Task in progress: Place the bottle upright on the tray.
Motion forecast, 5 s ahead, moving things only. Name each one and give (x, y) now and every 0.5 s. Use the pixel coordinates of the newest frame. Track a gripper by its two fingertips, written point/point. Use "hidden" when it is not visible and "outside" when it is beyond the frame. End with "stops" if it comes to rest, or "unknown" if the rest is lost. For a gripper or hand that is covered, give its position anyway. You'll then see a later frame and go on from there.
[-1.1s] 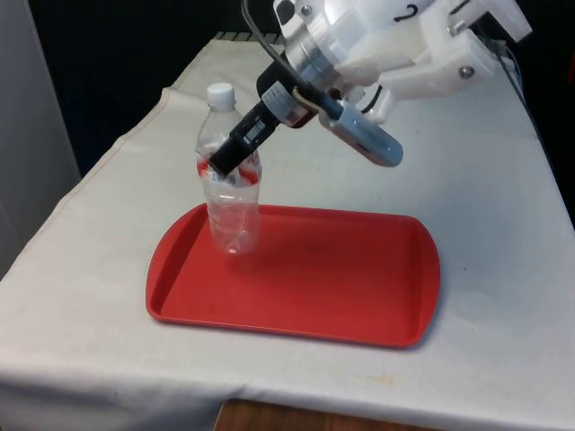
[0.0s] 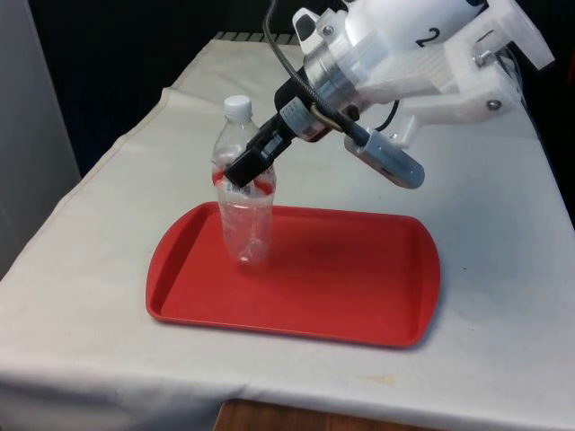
clear plastic bottle: (244, 186) (248, 193) (252, 199) (251, 201) (249, 200) (244, 196) stops
black robot gripper: (231, 181)/(239, 166) (234, 187)/(242, 173) (237, 194)/(245, 179) (237, 197)/(245, 180) (233, 198)/(247, 176) (229, 204)/(250, 171) (232, 205)/(254, 172) (240, 201)/(261, 169) (248, 185)/(270, 153) (255, 168)/(279, 137) (257, 152)/(282, 121)

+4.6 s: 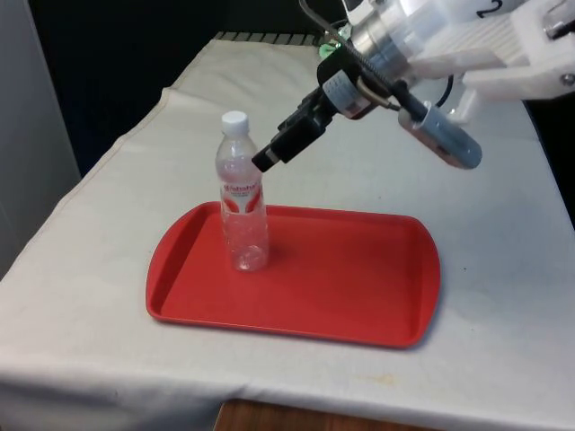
black robot gripper: (257, 165)/(280, 134) (258, 149)/(282, 118) (260, 141)/(284, 110) (264, 139)/(287, 108) (268, 129)/(291, 99) (276, 111)/(298, 83) (283, 93)/(304, 66) (290, 76)/(310, 51) (294, 66)/(314, 41) (298, 53)/(318, 30) (295, 43)/(316, 21)

